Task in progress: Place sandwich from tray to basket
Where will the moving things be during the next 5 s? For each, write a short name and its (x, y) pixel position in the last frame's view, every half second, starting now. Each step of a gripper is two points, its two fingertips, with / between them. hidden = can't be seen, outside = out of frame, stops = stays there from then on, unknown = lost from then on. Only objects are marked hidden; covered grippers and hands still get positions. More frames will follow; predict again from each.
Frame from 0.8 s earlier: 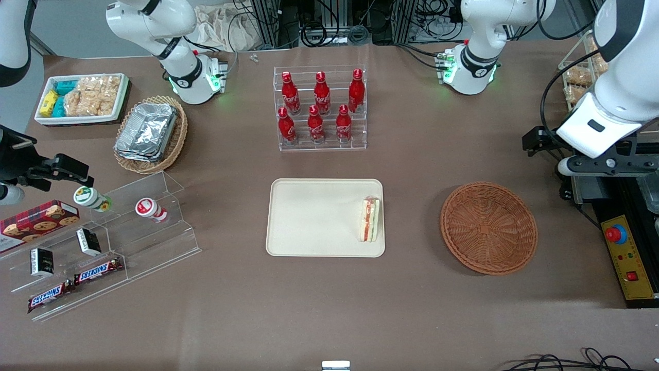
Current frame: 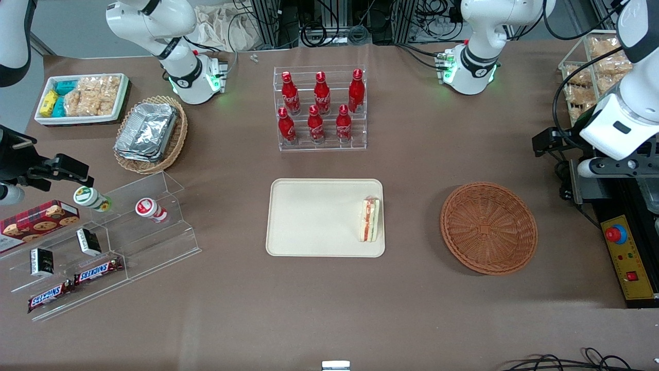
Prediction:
wrapped triangular sandwich: (370, 220) (370, 220) (370, 220) (370, 220) (370, 220) (370, 220) (371, 221) (432, 211) (498, 211) (502, 219) (496, 222)
gripper: (536, 159)/(579, 158) (513, 143)/(552, 145) (420, 152)/(457, 152) (369, 180)/(401, 180) (356, 203)/(385, 201) (360, 209)/(384, 208) (368, 212)/(374, 212) (426, 201)/(432, 199) (516, 199)/(520, 195) (497, 217)/(500, 213) (500, 227)/(510, 210)

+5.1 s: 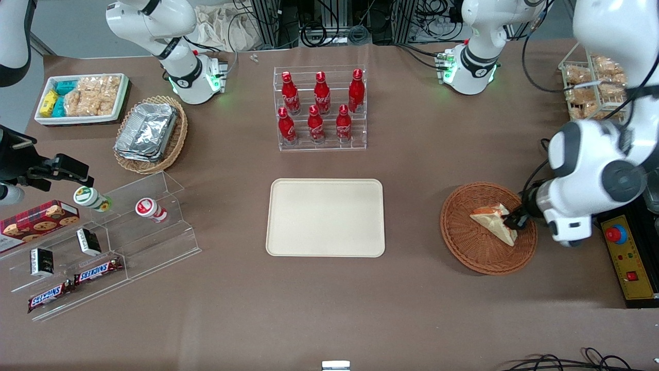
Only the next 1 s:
gripper: (509, 222)/(524, 201) (539, 171)/(573, 156) (544, 147)/(587, 143)

